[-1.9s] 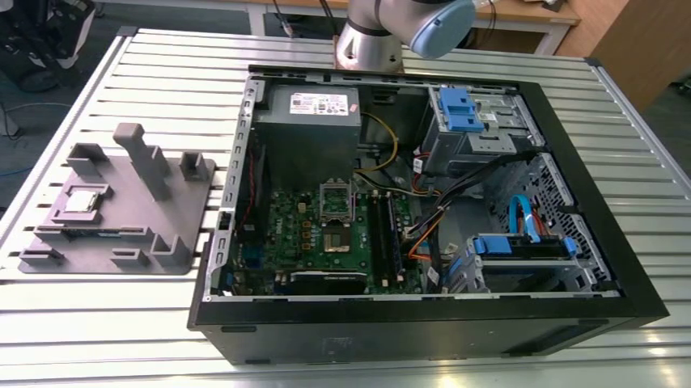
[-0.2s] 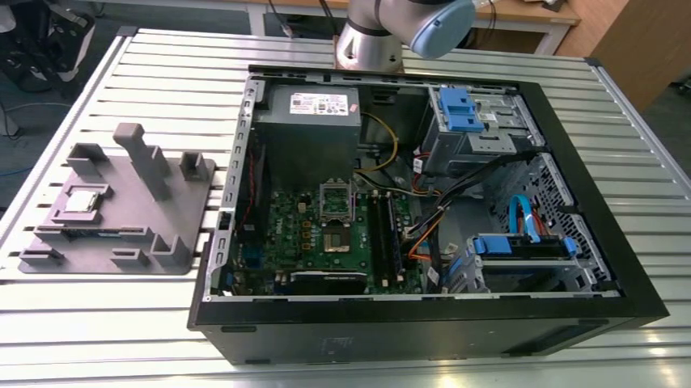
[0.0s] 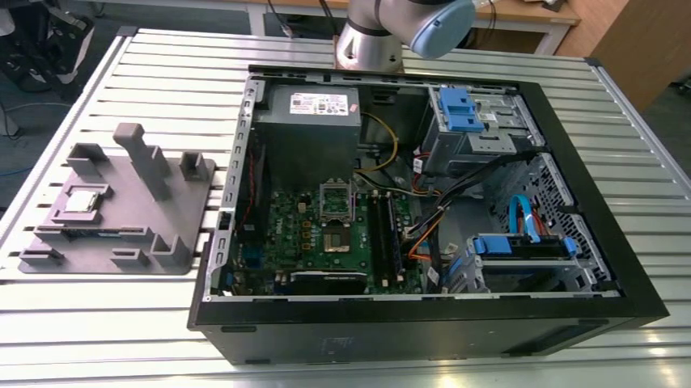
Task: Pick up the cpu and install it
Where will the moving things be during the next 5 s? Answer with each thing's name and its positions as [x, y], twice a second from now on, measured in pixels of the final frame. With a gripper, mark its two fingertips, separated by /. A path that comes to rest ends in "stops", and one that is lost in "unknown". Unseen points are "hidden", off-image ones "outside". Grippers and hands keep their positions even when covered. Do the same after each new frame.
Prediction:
gripper: [75, 109]/[75, 109] [74, 115]/[74, 115] [72, 121]/[72, 121] [71, 126]/[70, 126] [70, 132]/[69, 132] [67, 144]/[66, 143] [65, 148]/[65, 148] [63, 152]/[63, 152] [60, 155]/[60, 155] [56, 158]/[56, 158] [56, 161]/[56, 161]

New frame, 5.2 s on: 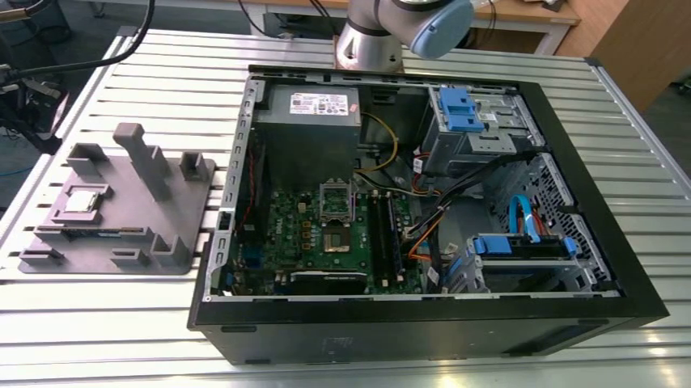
gripper: [57, 161]/[56, 161] [57, 164]/[57, 163] [56, 166]/[55, 166] [55, 169]/[54, 169] [57, 173]/[56, 173] [60, 176]/[59, 176] [61, 178]/[60, 178] [59, 179]/[58, 179] [60, 179]/[59, 179] [61, 182]/[60, 182] [63, 185]/[62, 185]

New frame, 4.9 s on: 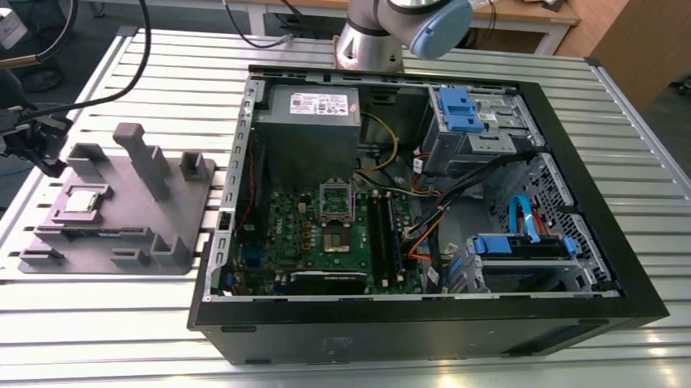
gripper: [62, 184]/[62, 184] [64, 188]/[64, 188] [67, 191]/[66, 191] [70, 195]/[69, 195] [72, 198]/[72, 198] [74, 200]/[74, 200] [75, 201]/[74, 201] [75, 201]/[74, 201] [78, 201]/[77, 201] [80, 203]/[79, 203] [81, 206]/[81, 206]

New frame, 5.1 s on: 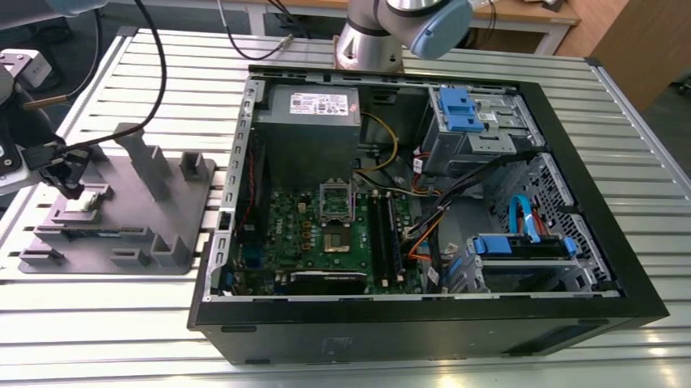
gripper: [81, 206]/[81, 206] [82, 206]/[81, 206] [82, 207]/[82, 207] [83, 207]/[82, 207] [83, 207]/[82, 207] [88, 207]/[77, 207] [95, 207]/[69, 207] [99, 207]/[64, 207] [102, 210]/[67, 209] stops

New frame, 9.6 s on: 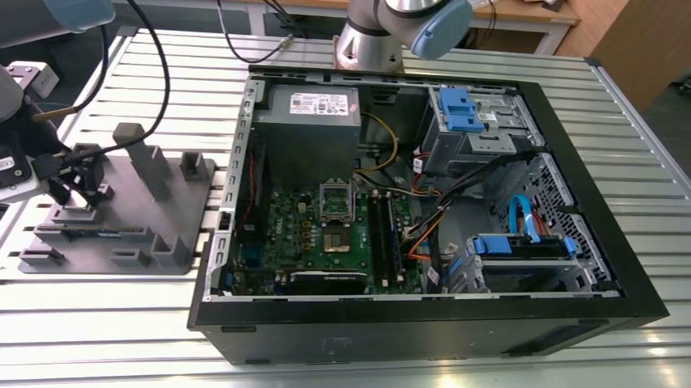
silver square CPU: [79, 198] [79, 198] [79, 198] [77, 197] [74, 193] [69, 188] [64, 182] [58, 176] [52, 170] [47, 164] [44, 161]
gripper: [99, 212]/[73, 212] [99, 212]/[73, 212] [99, 212]/[73, 212] [98, 210]/[72, 210] [95, 206]/[68, 206] [91, 201]/[63, 201] [86, 195]/[58, 195] [81, 189]/[52, 189] [76, 183]/[47, 182] [71, 177]/[42, 177] [66, 171]/[36, 170]

